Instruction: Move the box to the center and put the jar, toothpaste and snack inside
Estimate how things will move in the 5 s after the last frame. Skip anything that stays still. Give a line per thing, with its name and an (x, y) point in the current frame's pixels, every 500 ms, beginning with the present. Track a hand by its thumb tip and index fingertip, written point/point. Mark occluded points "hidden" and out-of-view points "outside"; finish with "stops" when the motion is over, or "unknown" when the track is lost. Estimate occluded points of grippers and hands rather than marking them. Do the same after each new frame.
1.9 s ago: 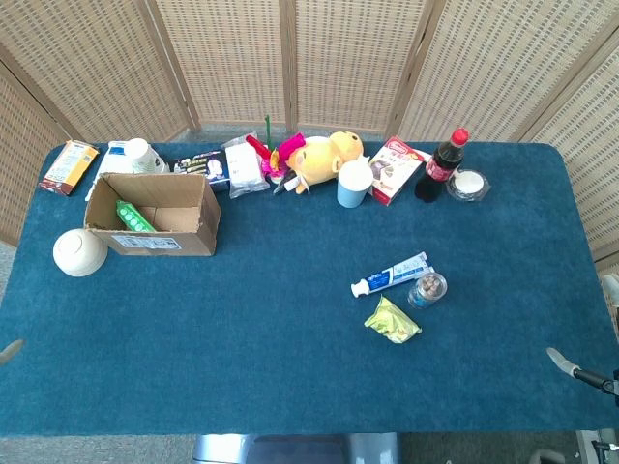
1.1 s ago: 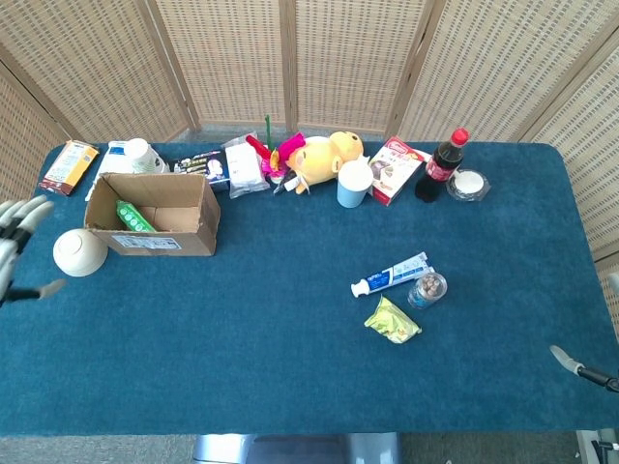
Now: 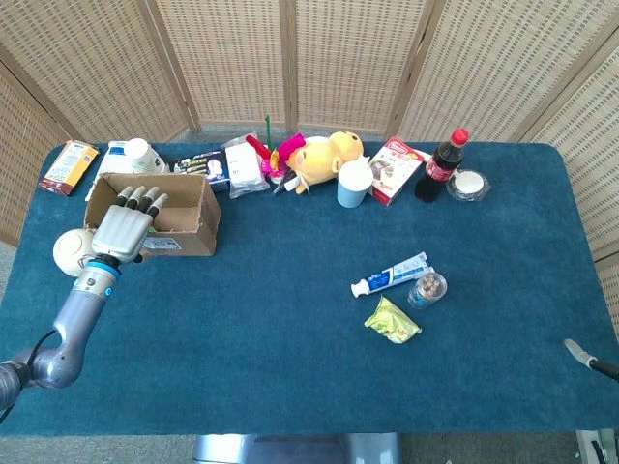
open cardboard box: (154, 214) (153, 216) (167, 217) (191, 212) (251, 218) (289, 222) (300, 223) (306, 223) stops
green packet: (134, 218) (133, 219) (153, 220) (179, 220) (237, 222) (270, 225) (276, 225) stops
left hand: (150, 251)/(165, 195) (151, 250)/(155, 222) (158, 250)/(167, 228) (182, 247)/(190, 225) (239, 250)/(247, 229) (282, 254)/(290, 232) (300, 257)/(308, 234) (302, 254)/(315, 205) (260, 237)/(281, 174) (174, 235)/(185, 163) (97, 261)/(92, 188)
right hand: (565, 340)/(617, 273) (565, 342)/(617, 274) (566, 343)/(617, 274) (568, 344)/(617, 275) (576, 342)/(617, 275) (581, 341)/(617, 275) (583, 339)/(617, 273) (581, 340)/(617, 273) (572, 343)/(617, 275) (543, 349)/(580, 276) (503, 345)/(522, 272)

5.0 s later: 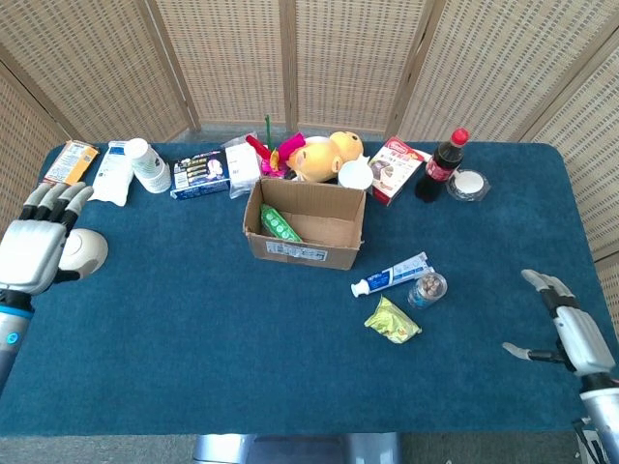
small clear jar: (427, 290) (427, 290) (427, 290) (427, 298) (431, 291) (407, 249) (331, 208) (337, 235) stops
left hand: (97, 261)/(92, 188) (66, 292)/(44, 220) (70, 296)/(49, 223) (66, 296)/(45, 223) (66, 297)/(45, 223) (71, 299)/(52, 226) (73, 301)/(57, 227) stops
right hand: (503, 345)/(522, 272) (457, 326)/(465, 260) (429, 316)/(436, 256) (421, 313)/(427, 282) (425, 305)/(431, 275) (403, 272)/(410, 229) (326, 228)/(331, 189) (336, 230)/(340, 154) (365, 253)/(364, 175) (432, 268)/(431, 204) (471, 300)/(464, 253)

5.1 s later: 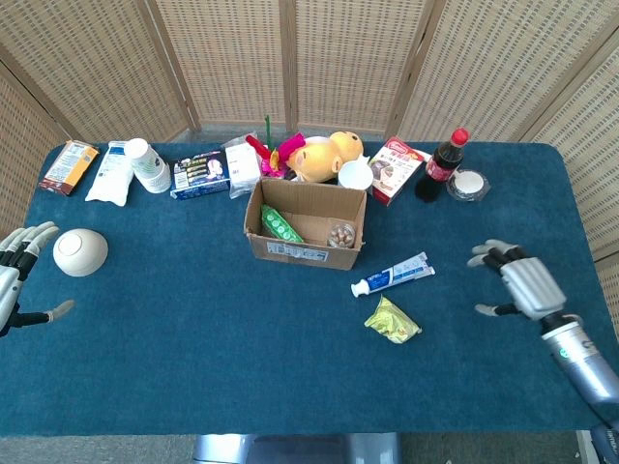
blue and white toothpaste tube: (394, 275) (394, 275) (394, 275) (394, 275) (396, 277) (409, 284) (424, 268) (409, 242) (345, 224) (304, 224) (300, 226)
yellow-green snack bag: (392, 322) (392, 322) (392, 322) (383, 321) (373, 317) stops
right hand: (476, 307)/(468, 264) (440, 305)/(428, 264) (411, 306)/(399, 262) (384, 306)/(372, 263) (371, 304)/(362, 270) (382, 296)/(379, 274) (404, 279)/(404, 253) (389, 255)/(391, 226) (328, 240)/(328, 208) (298, 236)/(294, 186) (334, 240)/(327, 159)

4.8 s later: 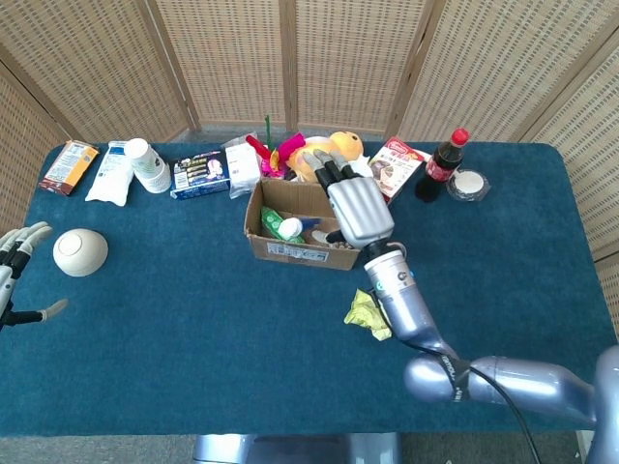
yellow-green snack bag: (372, 314) (372, 314) (372, 314) (372, 314) (372, 314) (372, 315) (379, 316) (383, 261) (362, 215) (325, 215) (326, 224)
right hand: (312, 234)/(304, 155) (366, 250)/(362, 166) (421, 293)/(412, 217) (430, 342)/(407, 278) (401, 356)/(372, 301) (384, 343)/(365, 302) (380, 334)/(371, 303) (380, 280)/(378, 248) (359, 235)/(359, 202) (325, 231)/(322, 184) (332, 239)/(327, 166)

